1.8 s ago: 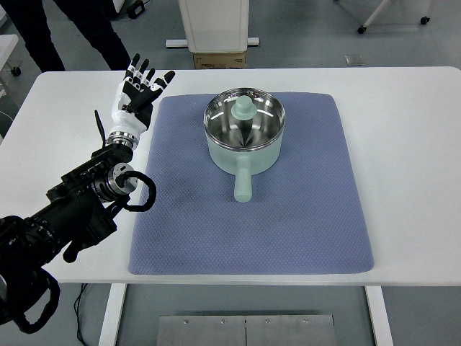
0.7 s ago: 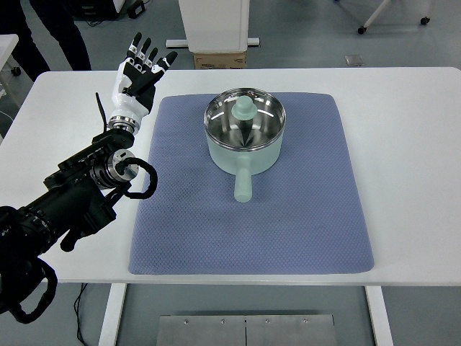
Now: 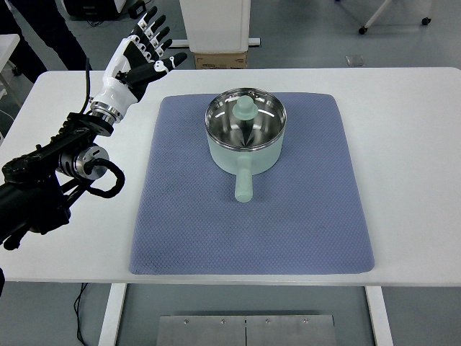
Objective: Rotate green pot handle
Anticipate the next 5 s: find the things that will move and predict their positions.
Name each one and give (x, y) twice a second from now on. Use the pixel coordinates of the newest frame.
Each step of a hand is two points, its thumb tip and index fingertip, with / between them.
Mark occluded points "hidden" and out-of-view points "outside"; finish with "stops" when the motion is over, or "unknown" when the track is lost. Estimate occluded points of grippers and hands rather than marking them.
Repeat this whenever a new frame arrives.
black and white robot hand: (185, 55)/(155, 9) (191, 66)/(176, 0) (212, 59)/(219, 0) (226, 89)/(267, 24) (235, 121)/(304, 59) (226, 159)/(307, 133) (236, 189)/(317, 183) (217, 203)/(291, 208) (205, 212)/(276, 219) (198, 215)/(267, 225) (189, 216)/(257, 227)

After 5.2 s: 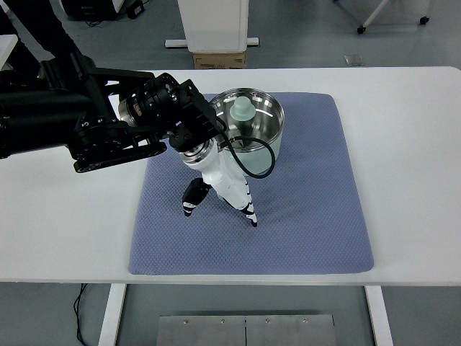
green pot with lid: (242, 135) (241, 135) (236, 133) (233, 131) (231, 130) stops
black and white robot hand: (187, 215)/(255, 226) (172, 212)/(240, 222) (154, 203)/(221, 208) (131, 192)/(198, 191) (118, 185)/(183, 177) (114, 178)/(179, 167) (124, 180)/(192, 166) (152, 113)/(220, 69) (182, 47)/(205, 12) (173, 7)/(157, 0) (157, 9)/(115, 4)

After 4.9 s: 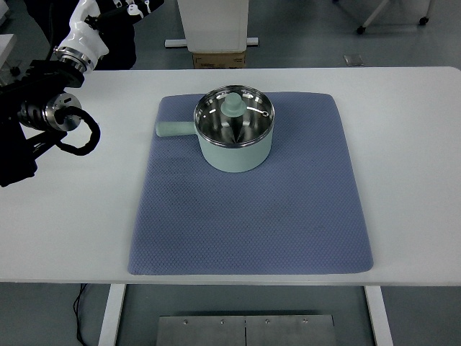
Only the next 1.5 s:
black and white robot hand: (162, 1)/(119, 0) (140, 39)/(101, 18) (157, 57)/(116, 42) (151, 64)/(114, 47)

